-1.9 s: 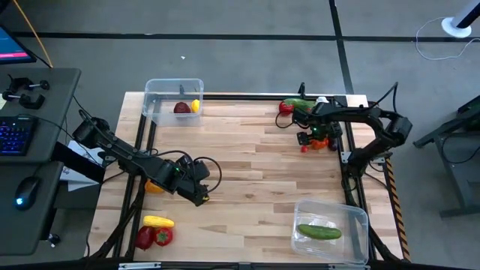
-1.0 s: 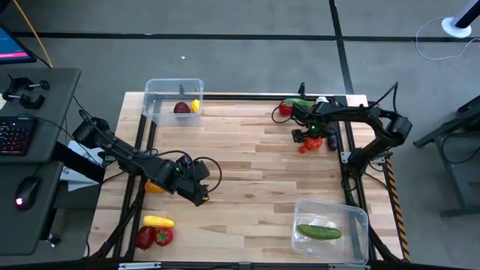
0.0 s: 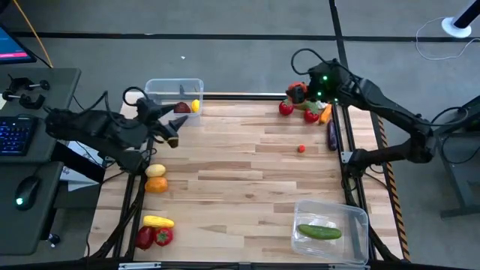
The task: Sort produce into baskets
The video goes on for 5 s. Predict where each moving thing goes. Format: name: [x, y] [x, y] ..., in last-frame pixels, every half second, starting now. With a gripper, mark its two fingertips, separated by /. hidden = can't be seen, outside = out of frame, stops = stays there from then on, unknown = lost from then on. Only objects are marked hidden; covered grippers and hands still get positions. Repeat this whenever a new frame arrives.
orange ribbed tomato: [297, 90] [308, 149] [318, 207] [324, 231] [324, 235] [316, 237] [304, 238] stops
robot's left gripper: [177, 105]/[187, 115] [181, 118]/[192, 127] [181, 117]/[192, 126] [186, 117]/[196, 126] [187, 118]/[196, 128] [187, 118]/[196, 128] [187, 118]/[196, 128] [189, 121]/[198, 131] [203, 114]/[212, 123] [221, 104]/[229, 110] [221, 99]/[227, 107]
robot's right gripper: [287, 92]/[300, 89] [278, 124]/[286, 118] [308, 212]/[315, 202] [312, 238]/[322, 223] [310, 239]/[321, 224] [311, 241]/[323, 224] [294, 227]/[300, 210] [289, 158]/[306, 144] [311, 142]/[330, 138] [312, 132]/[330, 130] [321, 140]/[339, 141]

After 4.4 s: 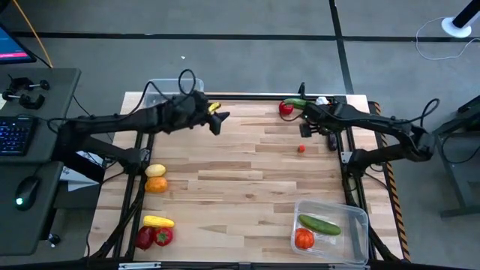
purple eggplant: [331, 135] [331, 135] [330, 134] [330, 134] [325, 133] [325, 133] [325, 133] [322, 132] [302, 122] [286, 156] [322, 206]
red tomato: [286, 108] [286, 108] [286, 108] [286, 108] [286, 108] [286, 108] [286, 108] [286, 108] [271, 112] [257, 105] [257, 107]
red tomato: hidden hidden hidden [310, 115] hidden hidden hidden hidden hidden [297, 113] [297, 113]
orange carrot: hidden hidden hidden [325, 113] [325, 113] [325, 113] [325, 113] [324, 112] hidden [315, 113] [316, 114]
robot's left gripper: [221, 105]/[229, 112] [221, 99]/[228, 107] [219, 96]/[225, 105] stops
robot's right gripper: [309, 131]/[327, 128] [321, 139]/[340, 141] [317, 135]/[335, 135] [317, 137]/[335, 137] [312, 137]/[329, 137] [315, 134]/[332, 135] [313, 132]/[330, 135] [317, 136]/[326, 138] [291, 119]/[296, 118] [276, 156]/[279, 152] [325, 217]/[328, 212]

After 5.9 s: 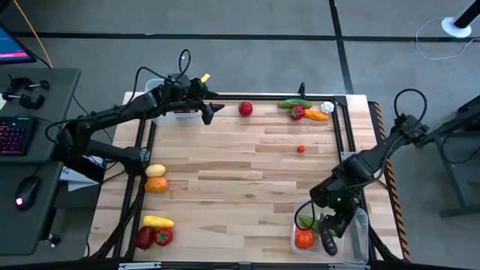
small strawberry: [301, 149] [301, 149] hidden hidden [301, 150] hidden [237, 98] [201, 94] [193, 96] hidden hidden
robot's left gripper: [218, 95]/[224, 105] [218, 96]/[224, 105] [219, 98]/[225, 106] [219, 99]/[225, 106] [219, 99]/[225, 106] [216, 88]/[218, 96] [183, 69]/[184, 81] [184, 71]/[185, 81] [185, 72]/[186, 82] [188, 71]/[189, 81] [197, 70]/[203, 78]
robot's right gripper: [340, 237]/[347, 225] [298, 192]/[307, 183] [299, 150]/[312, 147] [294, 150]/[306, 148] [296, 150]/[307, 148] [287, 141]/[290, 140] [233, 101]/[236, 99] [194, 97]/[196, 96] [189, 98]/[193, 96] [194, 79]/[203, 73] [254, 63]/[265, 55]

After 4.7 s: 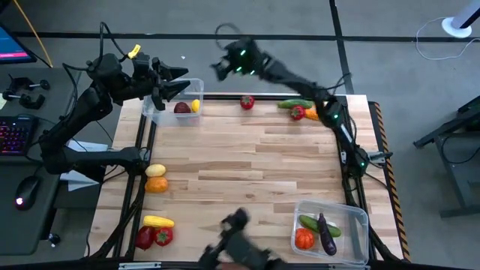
red tomato: [247, 102] [247, 102] [247, 102] [247, 102] [247, 102] [247, 102] [247, 104] [249, 107] [245, 93] [232, 79] [182, 93]
robot's left gripper: [188, 70]/[189, 81] [215, 78]/[221, 86] [241, 90]/[248, 96] [243, 95]/[249, 102] [246, 94]/[252, 101] [242, 92]/[252, 101] [244, 97]/[254, 106] [243, 102]/[253, 110] [250, 101]/[255, 107] [228, 76]/[234, 85] [172, 92]/[184, 97]
robot's right gripper: [214, 64]/[224, 57] [266, 67]/[276, 58] [287, 79]/[300, 69] [289, 93]/[304, 83] [288, 95]/[303, 85] [288, 95]/[303, 86] [287, 95]/[302, 86] [286, 96]/[301, 86] [286, 96]/[301, 86] [294, 80]/[311, 69] [289, 76]/[306, 65]

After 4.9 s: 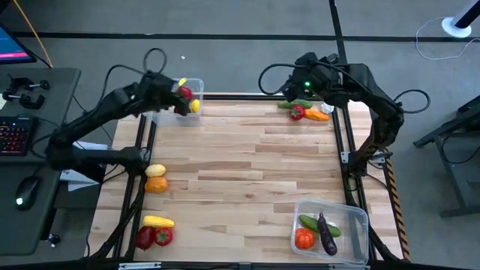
red tomato: [184, 94] [173, 86] [175, 87] [176, 87] [183, 101] [189, 110] stops
robot's left gripper: [177, 94]/[188, 99] [165, 87]/[177, 91] [166, 87]/[178, 92] [167, 87]/[179, 93] [168, 87]/[184, 94] [169, 89]/[187, 96] stops
robot's right gripper: [291, 75]/[308, 65] [282, 83]/[297, 71] [283, 81]/[298, 69] [285, 79]/[300, 68] [286, 77]/[301, 66] [289, 93]/[302, 84] [293, 115]/[307, 112] [288, 124]/[301, 121] [287, 114]/[304, 112] [290, 107]/[308, 108] [290, 106]/[307, 107]

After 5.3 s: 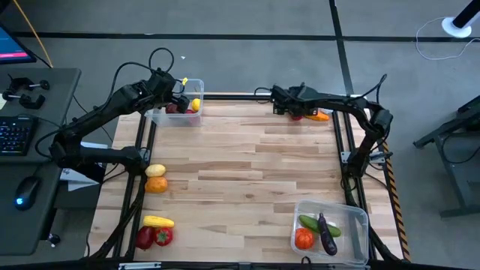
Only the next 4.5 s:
red tomato: [297, 113] hidden hidden [297, 113] hidden hidden [230, 103] [198, 94] [195, 95] [193, 95]
robot's left gripper: [167, 91]/[184, 99] [167, 91]/[185, 99] [167, 91]/[185, 99] [167, 91]/[185, 99] [167, 91]/[185, 99] [171, 92]/[187, 101] [194, 74]/[204, 83] [183, 63]/[192, 74] stops
robot's right gripper: [286, 109]/[303, 110] [289, 112]/[306, 114] [290, 109]/[306, 112] [288, 111]/[305, 114] [291, 112]/[303, 114] [260, 109]/[270, 109] [226, 102]/[234, 101] [195, 96]/[202, 93] [188, 99]/[197, 96] [189, 98]/[197, 95]

